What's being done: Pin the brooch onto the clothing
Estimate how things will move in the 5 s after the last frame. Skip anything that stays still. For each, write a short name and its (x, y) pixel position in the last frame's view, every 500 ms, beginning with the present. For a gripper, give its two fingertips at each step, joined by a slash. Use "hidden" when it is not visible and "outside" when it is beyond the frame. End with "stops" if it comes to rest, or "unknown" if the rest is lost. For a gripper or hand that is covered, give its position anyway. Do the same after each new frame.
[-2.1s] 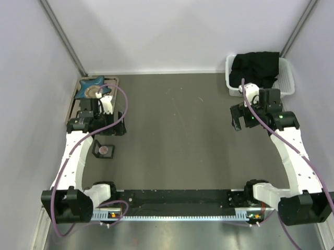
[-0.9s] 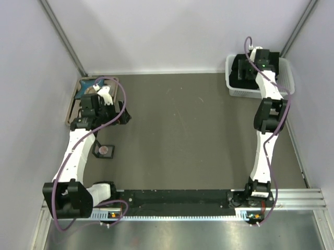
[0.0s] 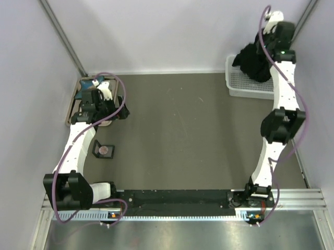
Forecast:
black floral T-shirt: (257, 58) (247, 46) (227, 64) (209, 102) (191, 144) (190, 149) (189, 153) (189, 144) (190, 125) stops
left gripper: (129, 113)/(122, 119) (128, 110)/(121, 117) (129, 109)/(122, 116) (134, 117)/(124, 126) (139, 128)/(126, 137) (142, 132)/(133, 138) (145, 136)/(140, 139) (141, 135)/(139, 136) (129, 134)/(127, 136) (128, 146)/(125, 148) (128, 146)/(126, 148)
right gripper: (258, 41)/(260, 42) (262, 5)/(265, 8) (267, 2)/(273, 2) (221, 52)/(232, 53) (165, 111)/(183, 114) (185, 129)/(198, 130) (207, 145)/(214, 144) (223, 140)/(226, 138) (232, 115)/(236, 113) (242, 120)/(249, 116) (241, 116)/(246, 113)

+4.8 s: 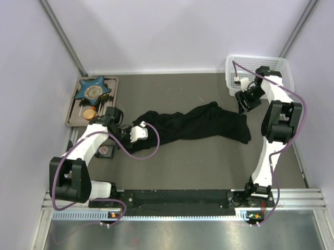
black floral T-shirt: (189, 126) (189, 126) (190, 127) (189, 130) (189, 130) (189, 130) (189, 129) (189, 135) (188, 143) stops
left gripper: (128, 146)/(126, 148) (128, 146)/(126, 148) (128, 146)/(126, 148) (128, 147)/(126, 149) (128, 147)/(126, 149) (128, 147)/(126, 149) (128, 140)/(126, 141) (131, 152)/(128, 154) (137, 165)/(131, 167) (141, 150)/(133, 153) (141, 142)/(134, 144)
right gripper: (241, 114)/(247, 111) (241, 120)/(244, 119) (248, 121)/(250, 120) (249, 140)/(257, 137) (244, 156)/(252, 152) (243, 156)/(247, 155) (257, 135)/(260, 134) (263, 122)/(265, 124) (259, 135)/(261, 137) stops

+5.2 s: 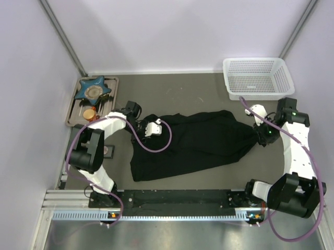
black floral T-shirt: (187, 144) (186, 139) (185, 137) (186, 138) (186, 138) (186, 138) (186, 138) (186, 136) (188, 119) (196, 100) (186, 140)
left gripper: (141, 140)/(135, 141) (135, 131)/(133, 132) (136, 136)/(131, 137) (140, 140)/(133, 142) (141, 139)/(134, 141) (140, 138)/(134, 140) (135, 134)/(133, 135) (132, 123)/(130, 125) (123, 88)/(121, 90) (92, 54)/(90, 56) outside
right gripper: (258, 136)/(260, 139) (260, 128)/(262, 131) (261, 126)/(262, 129) (260, 128)/(261, 131) (259, 129)/(261, 131) (258, 130)/(260, 133) (258, 131)/(260, 133) (260, 123)/(262, 126) (272, 88)/(273, 90) (290, 61)/(292, 65) outside

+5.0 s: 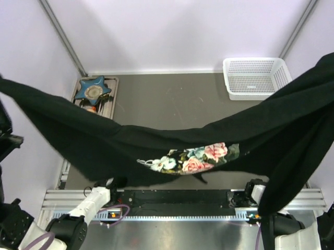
black floral T-shirt: (185, 143) (177, 159) (187, 153) (190, 149) (191, 146) stops
left gripper: outside (92, 57)/(90, 60) (130, 82)/(128, 84) (141, 84)/(139, 86) (146, 73)/(143, 80) (145, 76)/(140, 90) (139, 108)/(132, 124) (144, 153)/(132, 165) (136, 155)/(127, 164) (140, 154)/(131, 163) (139, 153)/(133, 161)
right gripper: outside (280, 79)/(282, 82) (259, 103)/(260, 105) (254, 105)/(257, 107) (256, 99)/(261, 101) (259, 113)/(270, 111) (260, 141)/(270, 135) (255, 158)/(265, 152) (258, 166)/(266, 160) (258, 160)/(266, 155) (258, 155)/(265, 151)

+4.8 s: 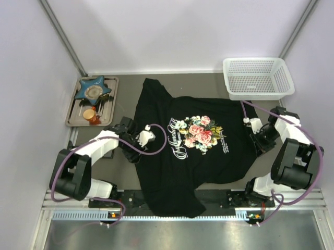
black floral T-shirt: (190, 145) (189, 145) (177, 140) (177, 140) (177, 140) (177, 140) (178, 138) (178, 138) (178, 138) (176, 138) (172, 138)
left gripper: (142, 153)/(134, 162) (135, 155)/(132, 158) (119, 143)/(116, 145) (130, 133)/(122, 141) (138, 119)/(128, 133) (142, 122)/(133, 136) (173, 142)/(166, 150) (221, 168)/(215, 176) (229, 173)/(225, 177) (221, 169)/(218, 172) (208, 162)/(205, 165)
right gripper: (258, 156)/(265, 152) (257, 154)/(264, 149) (253, 138)/(263, 135) (247, 140)/(257, 137) (242, 113)/(249, 115) (245, 109)/(248, 110) (248, 97)/(251, 99) (249, 94)/(251, 96) (247, 95)/(249, 98) (242, 95)/(245, 97) (236, 93)/(238, 95)

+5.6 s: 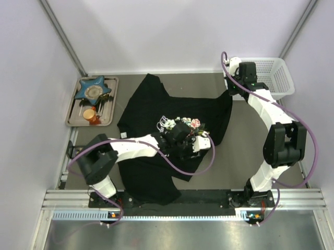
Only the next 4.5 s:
left gripper: (194, 155)/(190, 157) (195, 144)/(192, 147) (193, 122)/(191, 124) (195, 127)/(190, 131) (199, 137)/(193, 142) (203, 145)/(196, 151) (205, 145)/(197, 152) (207, 146)/(198, 152) (207, 145)/(198, 152) (201, 141)/(193, 147)
right gripper: (229, 92)/(231, 94) (229, 92)/(231, 94) (229, 92)/(231, 94) (229, 92)/(231, 94) (229, 93)/(231, 95) (230, 94)/(232, 96) (235, 95)/(237, 97) (239, 96)/(242, 98) (243, 97)/(246, 99) (243, 97)/(246, 99)

